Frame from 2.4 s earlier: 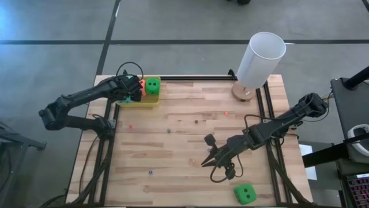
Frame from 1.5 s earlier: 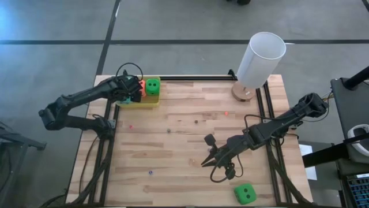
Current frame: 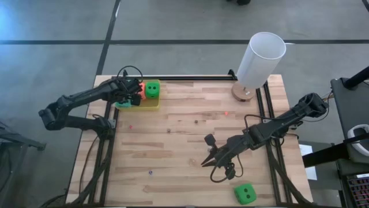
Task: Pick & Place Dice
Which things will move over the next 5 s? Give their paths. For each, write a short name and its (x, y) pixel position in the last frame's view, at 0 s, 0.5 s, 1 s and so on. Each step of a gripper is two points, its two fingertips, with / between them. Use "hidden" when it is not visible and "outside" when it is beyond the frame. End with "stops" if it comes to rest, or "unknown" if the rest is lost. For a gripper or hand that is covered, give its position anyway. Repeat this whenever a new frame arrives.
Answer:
robot's left gripper: (117, 97)/(131, 99) (116, 97)/(131, 99) (116, 95)/(131, 97) (119, 94)/(134, 96) (120, 97)/(134, 99) (121, 98)/(135, 99) (122, 99)/(136, 101) (122, 96)/(136, 98) (123, 95)/(137, 97) (125, 97)/(139, 99) (127, 96)/(140, 98)

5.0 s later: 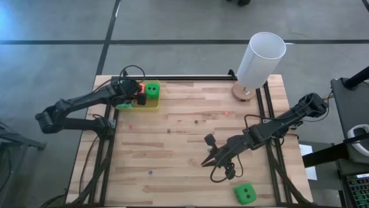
large green die: (245, 194) (245, 194) (245, 194) (245, 194) (245, 194) (245, 194) (245, 194) (245, 194) (245, 193) (245, 191) (243, 178)
robot's left gripper: (127, 96)/(140, 98) (127, 93)/(140, 97) (139, 108)/(148, 118) (144, 122)/(150, 134) (147, 125)/(152, 138) (150, 134)/(150, 150) (154, 136)/(154, 154) stops
robot's right gripper: (202, 166)/(202, 165) (202, 166)/(202, 165) (202, 166)/(202, 165) (202, 166)/(202, 165) (202, 166)/(202, 165) (212, 169)/(211, 168) (228, 175)/(228, 174) (248, 198)/(246, 197) outside outside (241, 189)/(241, 188)

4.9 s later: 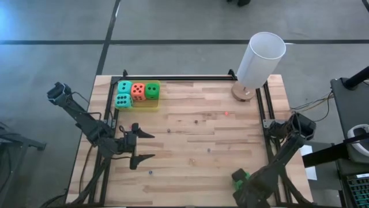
large green die: (243, 181) (239, 164) (236, 151) (236, 150) (236, 150) (227, 148) (218, 146) (216, 145) (215, 142) (214, 140) (212, 138)
robot's right gripper: (244, 193)/(243, 192) (234, 164)/(233, 163) (234, 160)/(234, 159) (248, 162)/(248, 161) (248, 156)/(248, 154) (238, 146)/(238, 145) (223, 139)/(223, 138) (225, 138)/(225, 137) (224, 152)/(224, 151) (224, 157)/(224, 156) (220, 144)/(220, 143)

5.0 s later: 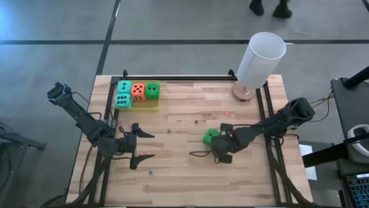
large green die: (212, 138) (209, 134) (203, 132) (192, 132) (181, 131) (175, 131) stops
robot's left gripper: (155, 137)/(155, 155) (155, 137)/(155, 155) (155, 137)/(155, 155) (155, 137)/(155, 155) (155, 137)/(155, 155) (155, 137)/(155, 155) (155, 137)/(155, 155) (158, 130)/(160, 147) (161, 122)/(163, 138) (165, 113)/(168, 129) (172, 115)/(174, 131)
robot's right gripper: (220, 144)/(220, 143) (217, 135)/(217, 134) (217, 132)/(217, 131) (200, 133)/(200, 132) (187, 130)/(187, 129) (189, 130)/(189, 129) (201, 135)/(201, 133) (206, 137)/(206, 136) (208, 142)/(208, 140) stops

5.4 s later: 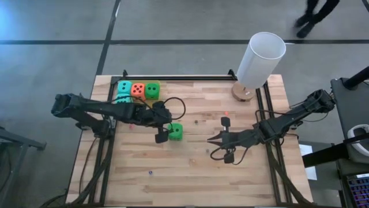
robot's left gripper: (172, 116)/(173, 131) (171, 116)/(173, 131) (171, 116)/(173, 131) (171, 118)/(172, 134) (173, 122)/(174, 137) stops

